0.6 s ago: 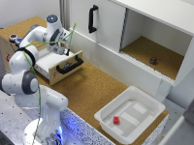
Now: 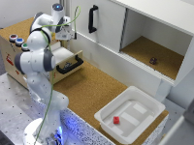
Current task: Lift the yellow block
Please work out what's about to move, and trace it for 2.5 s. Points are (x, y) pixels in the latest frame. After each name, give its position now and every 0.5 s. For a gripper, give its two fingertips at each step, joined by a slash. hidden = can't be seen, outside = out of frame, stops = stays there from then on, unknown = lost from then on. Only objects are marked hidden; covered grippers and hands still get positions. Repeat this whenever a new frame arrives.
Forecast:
gripper: (65, 32)/(54, 32) (59, 27)/(49, 28) (55, 26)/(46, 31) (55, 28)/(47, 32) (54, 29)/(50, 31) (55, 29)/(52, 30)

